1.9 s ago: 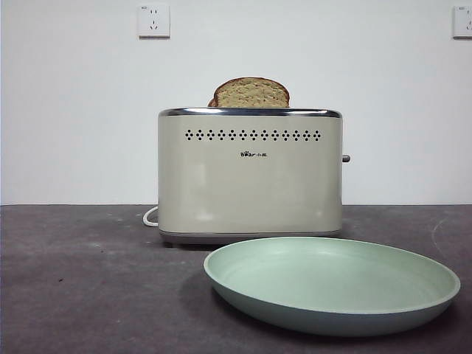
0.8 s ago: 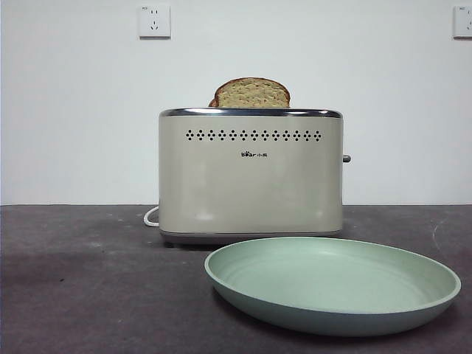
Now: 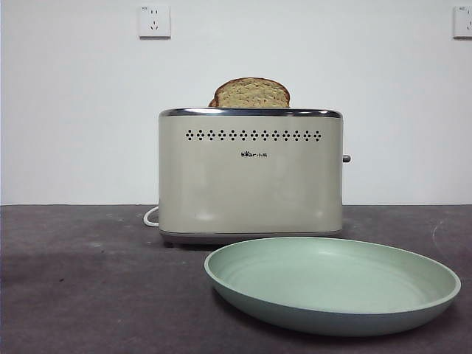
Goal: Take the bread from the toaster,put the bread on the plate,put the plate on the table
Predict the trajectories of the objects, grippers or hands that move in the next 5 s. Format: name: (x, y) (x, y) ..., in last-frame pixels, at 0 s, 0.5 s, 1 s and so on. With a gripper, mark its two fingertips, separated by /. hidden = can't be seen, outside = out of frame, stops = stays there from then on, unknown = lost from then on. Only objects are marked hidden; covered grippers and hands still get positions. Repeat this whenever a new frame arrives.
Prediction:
slice of bread: (252, 124) (252, 124) (252, 124) (252, 124) (252, 124) (250, 124) (229, 75) (180, 20) (122, 4) (73, 40) (55, 58)
left gripper: outside outside outside (172, 33)/(206, 21) (209, 86)/(245, 77) (226, 101)/(246, 101) outside outside outside outside outside
right gripper: outside outside outside outside outside outside outside outside (431, 40)/(471, 59) (414, 104)/(471, 122) (391, 225)/(450, 245)

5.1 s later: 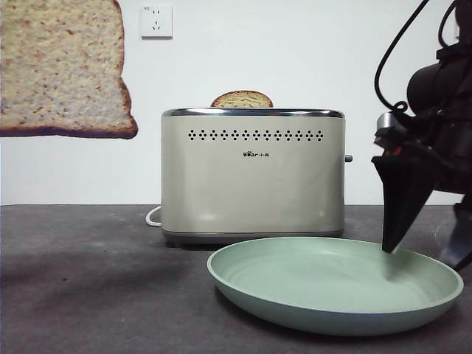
slice of bread: (53, 59) (64, 48) (100, 44) (130, 111) (150, 152) (169, 168) (207, 191) (224, 245) (221, 273) stops
pale green plate: (332, 285) (324, 281) (238, 198) (146, 158) (150, 168) (169, 177) (207, 197) (224, 249) (222, 279) (221, 283) (221, 283)
left gripper: outside outside outside (91, 60)/(112, 47) (101, 105)/(139, 64) (91, 86)/(149, 13) outside outside outside outside outside
right gripper: (387, 251)/(445, 271) (399, 268)/(406, 268) (331, 190)/(339, 190) (264, 150)/(273, 152) (269, 154)/(277, 156) (283, 165)/(290, 165) (305, 180)/(313, 181) (316, 226)/(324, 226) (315, 263)/(323, 263) (303, 212)/(361, 239) (372, 15)/(428, 74)

